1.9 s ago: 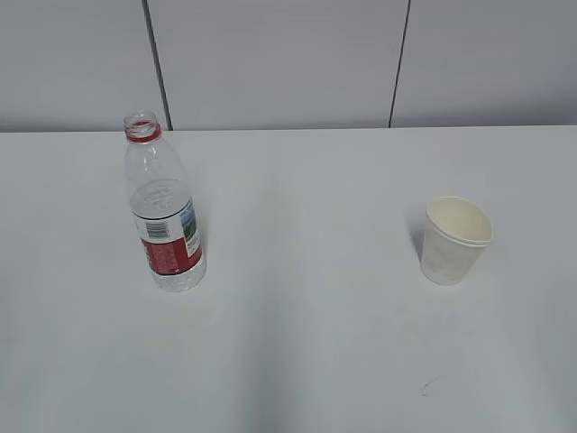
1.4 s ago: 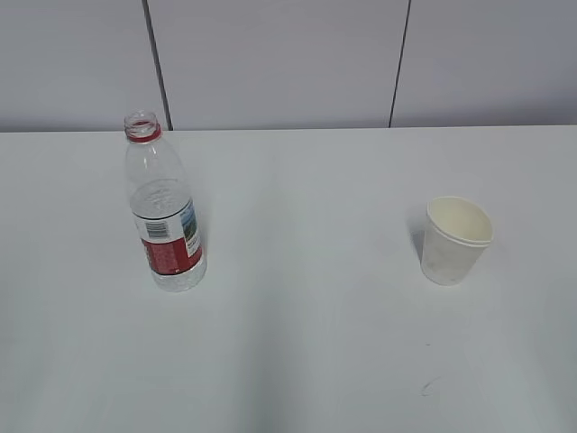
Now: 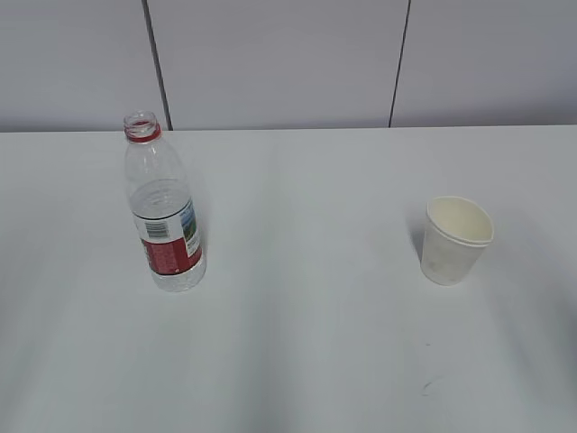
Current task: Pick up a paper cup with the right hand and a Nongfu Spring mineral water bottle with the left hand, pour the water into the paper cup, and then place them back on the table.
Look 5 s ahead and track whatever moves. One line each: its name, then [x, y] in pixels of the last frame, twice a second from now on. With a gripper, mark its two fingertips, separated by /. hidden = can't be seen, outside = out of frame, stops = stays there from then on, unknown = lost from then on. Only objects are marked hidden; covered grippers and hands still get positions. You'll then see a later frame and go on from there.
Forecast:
robot's left gripper: outside outside outside outside/[3, 251] [38, 276]/[59, 285] [46, 291]/[66, 300] [54, 294]/[73, 304] stops
robot's right gripper: outside outside outside outside outside outside [572, 251]/outside [496, 306]/[548, 292] [473, 300]/[522, 285] [479, 300]/[528, 286] [463, 276]/[510, 264]

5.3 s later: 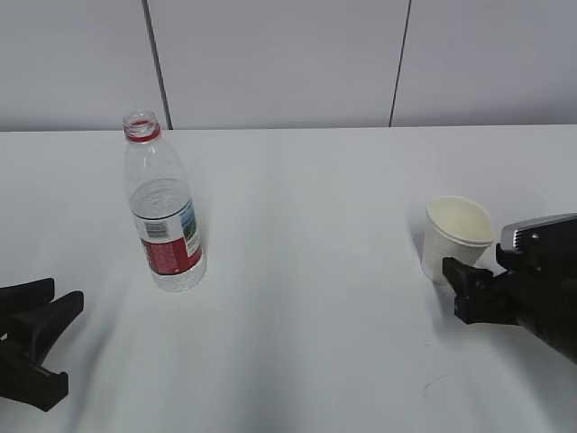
white paper cup: [455, 240] [455, 236] [454, 234] [454, 234] [454, 234] [454, 234] [454, 234] [454, 233] [407, 241] [364, 247] [346, 245]
robot's left gripper: [51, 293]/[71, 303] [51, 293]/[71, 302] [43, 290]/[69, 301] [46, 265]/[93, 285] [105, 246]/[148, 266] [146, 222]/[184, 239] [162, 209]/[199, 224] [167, 212]/[194, 222] [167, 212]/[194, 222] [168, 211]/[195, 223] [174, 210]/[200, 226]
robot's right gripper: [451, 267]/[496, 256] [434, 250]/[478, 240] [427, 242]/[469, 233] [427, 242]/[469, 233] [427, 242]/[468, 233] [426, 242]/[468, 232] [426, 242]/[468, 232] [431, 241]/[464, 233] [381, 255]/[406, 238] [343, 258]/[361, 238] [331, 258]/[345, 237]

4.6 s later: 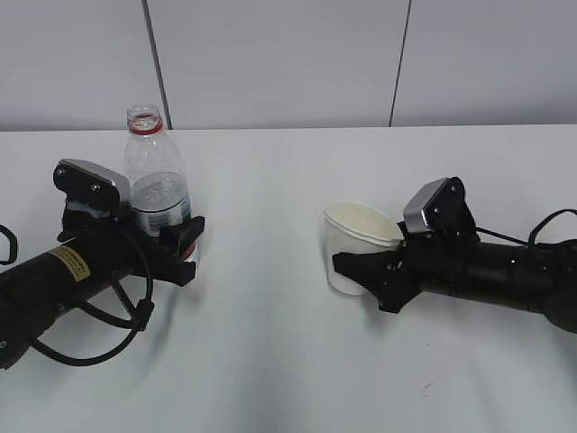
clear water bottle with red label: [161, 199] [164, 199] [162, 194] [154, 189] [145, 185] [139, 177] [140, 173] [142, 170] stops
white paper cup: [359, 247] [344, 245] [320, 239] [299, 236] [285, 237] [274, 239] [266, 242] [259, 246] [255, 248] [256, 251] [257, 254]
robot's left gripper: [169, 211]/[195, 223] [173, 209]/[199, 225] [168, 197]/[192, 218] [155, 184]/[178, 211] [145, 171]/[166, 200] [135, 157]/[154, 188] [132, 143]/[150, 175] [131, 142]/[145, 174] [135, 140]/[148, 172] stops
robot's right gripper: [341, 259]/[358, 239] [329, 258]/[343, 238] [301, 255]/[311, 233] [290, 246]/[298, 224] [274, 251]/[282, 228] [269, 255]/[277, 231] [261, 267]/[268, 241] [247, 264]/[256, 238] [248, 265]/[256, 239] [249, 268]/[257, 242] [251, 272]/[257, 245]

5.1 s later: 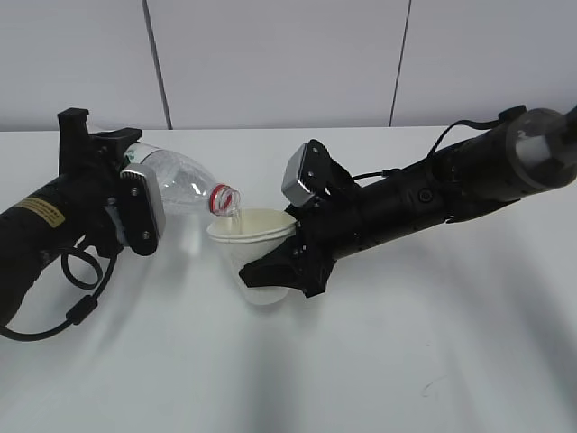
robot's left gripper: [137, 140]/[145, 172] [134, 139]/[141, 171] [133, 130]/[142, 163] [134, 131]/[141, 163] [134, 131]/[141, 163] [134, 130]/[141, 162] [134, 130]/[141, 162] [134, 130]/[141, 162] [134, 129]/[141, 161] [134, 128]/[141, 160] [141, 130]/[148, 162]

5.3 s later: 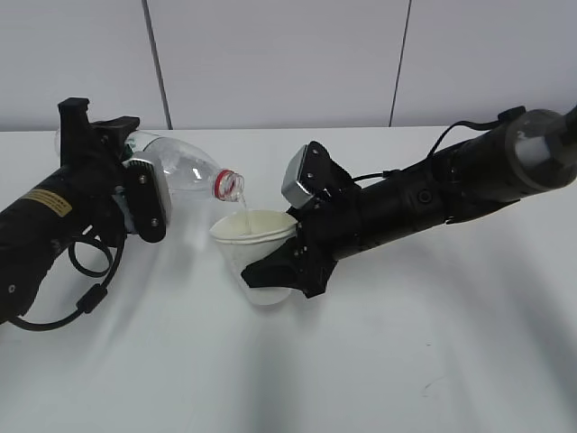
clear water bottle with red label: [146, 158] [143, 157] [128, 155] [117, 150] [111, 145] [110, 141] [113, 139] [121, 154] [129, 173] [143, 163] [152, 157]
white paper cup: [260, 255] [260, 250] [258, 241] [257, 228] [257, 205] [260, 175] [303, 150] [364, 143] [371, 166] [368, 173] [368, 173]
robot's left gripper: [135, 129]/[144, 161] [132, 129]/[144, 161] [116, 133]/[140, 162] [109, 143]/[142, 161] [119, 160]/[152, 167] [120, 157]/[153, 162] [124, 150]/[157, 157] [131, 173]/[163, 180] [134, 185]/[165, 192] [151, 173]/[180, 180] [157, 165]/[186, 170]
robot's right gripper: [253, 273]/[260, 247] [251, 267]/[260, 242] [250, 258]/[260, 234] [246, 242]/[259, 220] [244, 220]/[259, 201] [246, 183]/[266, 168] [291, 153]/[314, 143] [352, 152]/[376, 142] [356, 179]/[378, 169] [352, 182]/[374, 172] [352, 182]/[374, 172]

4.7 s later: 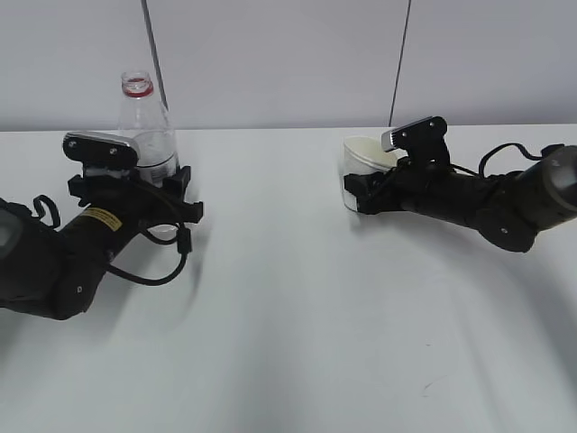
clear water bottle with red label: [151, 160] [152, 156] [154, 152] [156, 150] stops
robot's left gripper: [156, 168]/[185, 174] [157, 165]/[186, 170] [157, 163]/[185, 168] [158, 154]/[186, 159] [161, 160]/[189, 165] stops
robot's right gripper: [352, 182]/[374, 172] [352, 182]/[374, 172] [352, 182]/[374, 172] [352, 182]/[374, 172] [352, 181]/[374, 171] [351, 180]/[373, 170] [346, 179]/[375, 166] [346, 182]/[376, 169] [347, 185]/[376, 172] [348, 193]/[377, 180] [353, 207]/[383, 195]

